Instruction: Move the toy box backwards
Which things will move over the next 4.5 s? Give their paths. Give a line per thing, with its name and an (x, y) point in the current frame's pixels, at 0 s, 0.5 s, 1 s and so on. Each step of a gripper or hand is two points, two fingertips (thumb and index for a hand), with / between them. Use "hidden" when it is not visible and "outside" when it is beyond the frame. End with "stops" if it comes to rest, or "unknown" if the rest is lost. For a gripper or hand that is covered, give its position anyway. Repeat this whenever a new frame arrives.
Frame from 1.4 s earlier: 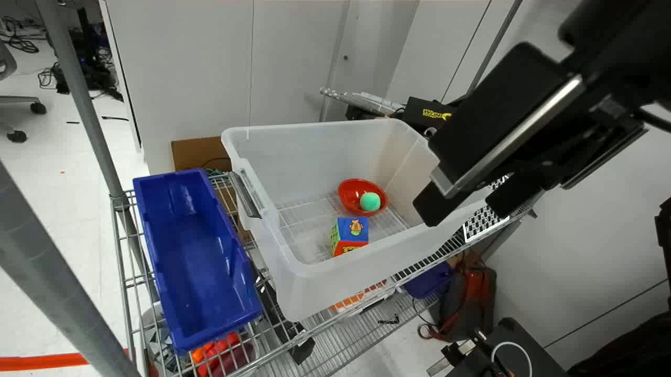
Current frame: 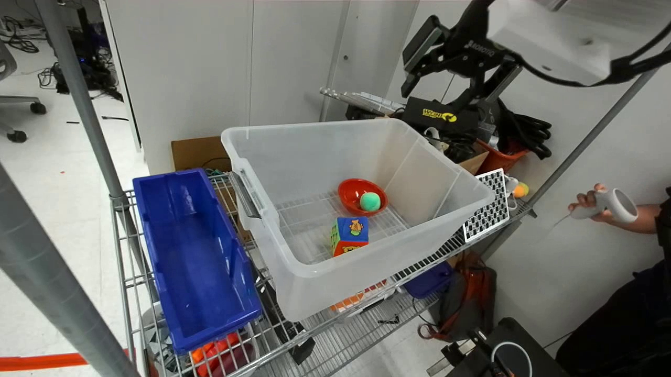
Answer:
colorful toy cube: (350, 237) (350, 237) (350, 237) (350, 237) (352, 237) (354, 237) (337, 230) (310, 214) (301, 213) (294, 214)
human hand: (599, 187)/(570, 207) (577, 245)/(548, 266) (587, 287)/(561, 303) (602, 305)/(582, 321) (601, 292)/(579, 311) (599, 275)/(574, 297) (587, 258)/(553, 274) (542, 284)/(510, 291) outside outside
gripper: (454, 109)/(407, 94) (397, 161)/(359, 150) (367, 201)/(333, 194) (365, 224)/(332, 220) (362, 226)/(341, 224) (350, 225)/(347, 224) (332, 216)/(329, 216) (307, 198)/(304, 197) (291, 203)/(288, 202) (301, 192)/(279, 188)

